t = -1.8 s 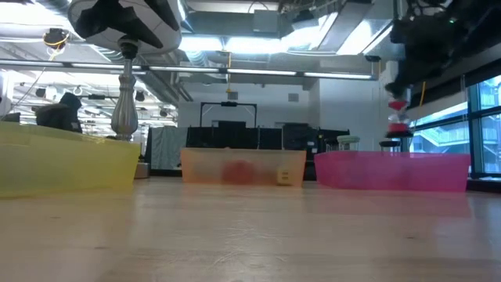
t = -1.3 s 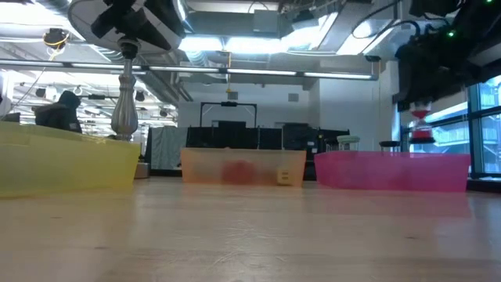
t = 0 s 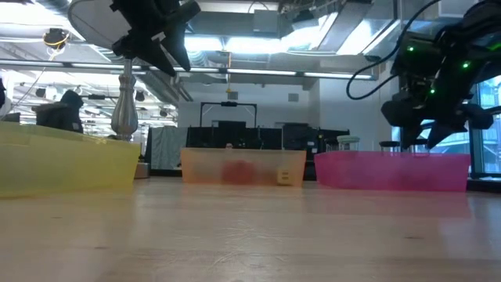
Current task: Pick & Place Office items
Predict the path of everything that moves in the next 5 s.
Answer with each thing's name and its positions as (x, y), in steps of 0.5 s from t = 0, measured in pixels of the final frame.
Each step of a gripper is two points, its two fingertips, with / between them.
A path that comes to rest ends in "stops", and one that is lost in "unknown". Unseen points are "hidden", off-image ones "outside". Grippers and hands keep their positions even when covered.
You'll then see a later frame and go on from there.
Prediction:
robot's left gripper: (176, 75)/(190, 71) (176, 76)/(190, 71) (213, 19)/outside outside outside outside outside outside outside outside outside
robot's right gripper: (405, 147)/(426, 148) (398, 147)/(428, 147) (382, 94)/(410, 96) (378, 87)/(404, 91) (377, 87)/(401, 95) (375, 86)/(403, 96) (374, 86)/(404, 96) (373, 90)/(403, 100) (369, 104)/(400, 111) stops

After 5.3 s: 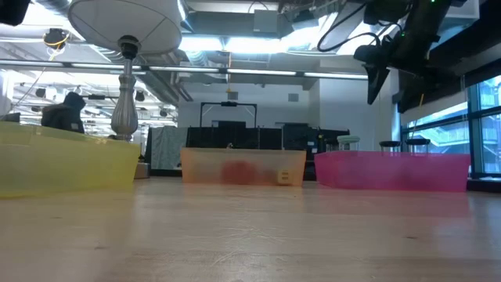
robot's right gripper: (369, 104)/(400, 112) (369, 104)/(399, 112) (369, 103)/(399, 112) (324, 47)/(341, 79) outside outside outside outside outside outside outside

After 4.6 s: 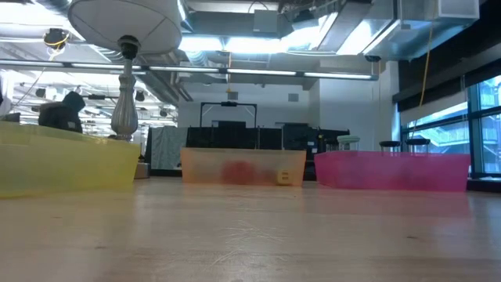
blue sand hourglass: hidden hidden (330, 102) (344, 112) (367, 128) (369, 145) (366, 160) stops
robot's right gripper: outside outside (310, 70)/(321, 86) (356, 89)/(368, 98) (376, 109)/(390, 111) (364, 130)/(378, 130) (361, 150)/(374, 148) (358, 152)/(374, 150) (353, 135)/(372, 132) (354, 80)/(368, 80) (378, 55)/(386, 70)

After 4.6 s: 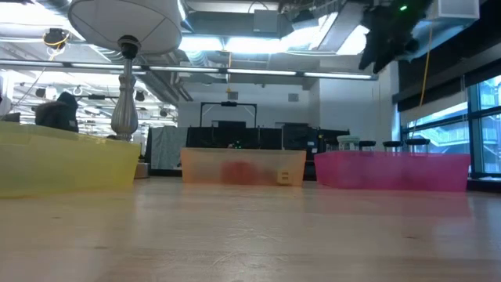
robot's left gripper: outside outside outside outside outside outside outside outside (188, 29)/(191, 4) (156, 33)/(155, 8) (147, 42)/(144, 18)
robot's right gripper: (358, 71)/(372, 74) (382, 50)/(388, 68) (397, 61)/(404, 82) (387, 79)/(395, 102) (384, 107)/(395, 127) stops

